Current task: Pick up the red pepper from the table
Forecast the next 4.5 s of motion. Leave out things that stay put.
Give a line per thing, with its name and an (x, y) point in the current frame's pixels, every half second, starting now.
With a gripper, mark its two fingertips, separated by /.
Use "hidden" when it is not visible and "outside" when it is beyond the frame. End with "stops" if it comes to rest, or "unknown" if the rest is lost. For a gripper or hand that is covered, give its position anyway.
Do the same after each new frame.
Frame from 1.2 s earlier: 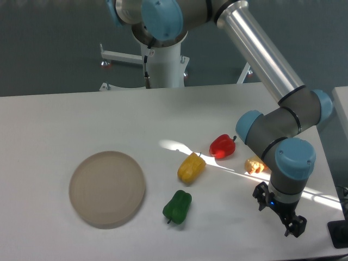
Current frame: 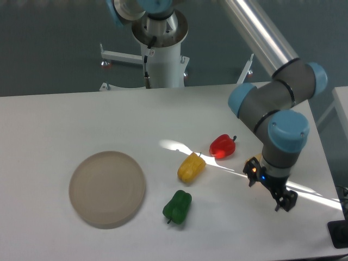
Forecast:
red pepper: (222, 147) (222, 147) (222, 147) (222, 147) (222, 147) (222, 147) (223, 147) (225, 146) (230, 143) (233, 140)
gripper: (278, 208)/(254, 186) (259, 178)/(237, 156) (239, 156)/(224, 134) (232, 155)/(218, 132) (233, 157)/(219, 135) (232, 157)/(218, 135) (230, 157)/(219, 138) (233, 154)/(223, 139) (238, 149)/(229, 133) (243, 148)/(233, 132)

